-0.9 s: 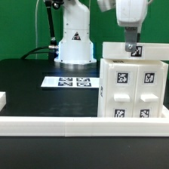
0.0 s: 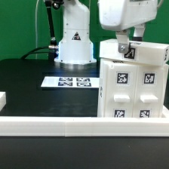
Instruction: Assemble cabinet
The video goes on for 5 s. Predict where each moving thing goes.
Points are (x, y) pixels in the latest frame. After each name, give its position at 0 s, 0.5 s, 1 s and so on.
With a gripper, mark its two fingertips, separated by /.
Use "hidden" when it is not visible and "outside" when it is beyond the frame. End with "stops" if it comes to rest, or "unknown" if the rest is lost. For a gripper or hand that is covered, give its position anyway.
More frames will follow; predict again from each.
white cabinet top: (135, 52) (135, 53) (133, 53) (134, 53) (137, 54) (138, 54) (136, 54) stops
white cabinet body with doors: (132, 92) (130, 92) (130, 92) (131, 93) (134, 93) (135, 93) stops
gripper: (126, 52)/(136, 47) (119, 51)/(141, 47) (117, 50)/(146, 49) (122, 49)/(149, 51) (133, 49)/(151, 52) (140, 48)/(150, 53) (142, 39)/(158, 42) (143, 37)/(161, 39) (129, 41)/outside (125, 43)/outside (131, 44)/(161, 41)

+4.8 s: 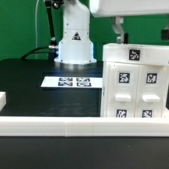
white cabinet top: (136, 54) (136, 54) (136, 54) (136, 54) (136, 54) (139, 54) (141, 55) (141, 54) (142, 54) (143, 53) (146, 51)
white cabinet body with doors: (135, 93) (135, 93) (135, 93) (135, 93) (134, 93) (135, 92) (136, 92) (137, 92) (137, 92) (137, 92) (137, 90)
gripper: (126, 43)/(164, 40) (134, 45)/(155, 42) (136, 50)/(146, 46) (133, 55)/(144, 49) (132, 54)/(144, 50) (127, 53)/(150, 51) (124, 52)/(154, 53) (126, 51)/(153, 53) (130, 50)/(149, 54) (138, 50)/(142, 53) (147, 46)/(146, 49)

